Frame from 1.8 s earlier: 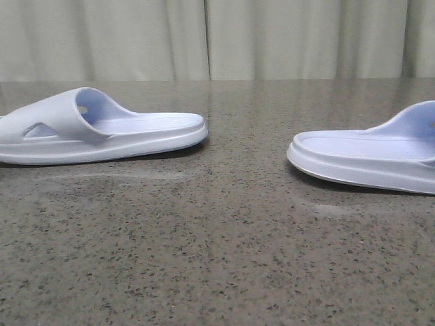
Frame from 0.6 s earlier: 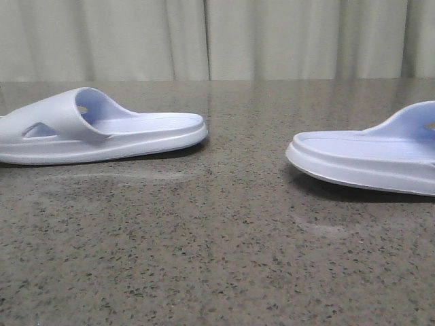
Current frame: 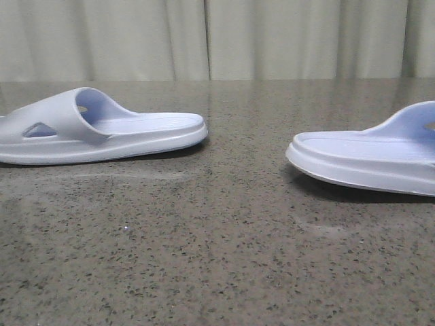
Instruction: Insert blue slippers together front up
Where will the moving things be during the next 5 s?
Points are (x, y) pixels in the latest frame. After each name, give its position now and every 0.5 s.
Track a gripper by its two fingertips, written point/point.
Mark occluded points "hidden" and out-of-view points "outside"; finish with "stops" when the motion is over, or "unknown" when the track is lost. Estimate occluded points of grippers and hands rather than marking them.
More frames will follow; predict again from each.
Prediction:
pale blue slipper: (98, 132) (98, 132) (98, 131) (99, 132) (104, 129) (124, 107) (148, 81) (158, 68) (157, 66) (144, 75) (137, 80)
pale blue slipper: (397, 156) (397, 156) (397, 156) (390, 152) (362, 117) (340, 68) (333, 63) (313, 63) (278, 59) (250, 77) (225, 85)
left gripper: outside outside (1, 119)/(0, 129) (3, 119)/(0, 129) (9, 110)/(3, 119) (36, 70)/(17, 77) (56, 45)/(34, 53) (64, 35)/(41, 44) (65, 29)/(44, 38) (63, 27)/(43, 37) (61, 30)/(42, 40)
right gripper: outside outside outside outside outside outside outside outside (386, 70)/(398, 78) (345, 90)/(357, 98) (312, 98)/(323, 106)

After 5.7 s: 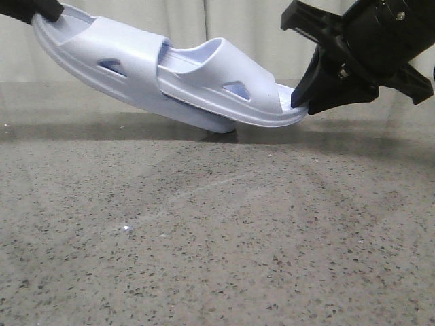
pale blue slipper: (133, 71) (128, 92) (124, 109) (125, 118) stops
pale blue slipper: (213, 85) (211, 94) (207, 100) (200, 94) stops
left gripper: (59, 15)/(39, 26) (49, 49)/(29, 58) (42, 80)/(21, 88) (44, 82)/(16, 94) outside outside outside outside outside outside outside
right gripper: (292, 103)/(309, 113) (296, 72)/(314, 83) (301, 54)/(319, 64) (307, 54)/(325, 65) outside outside outside outside outside outside outside

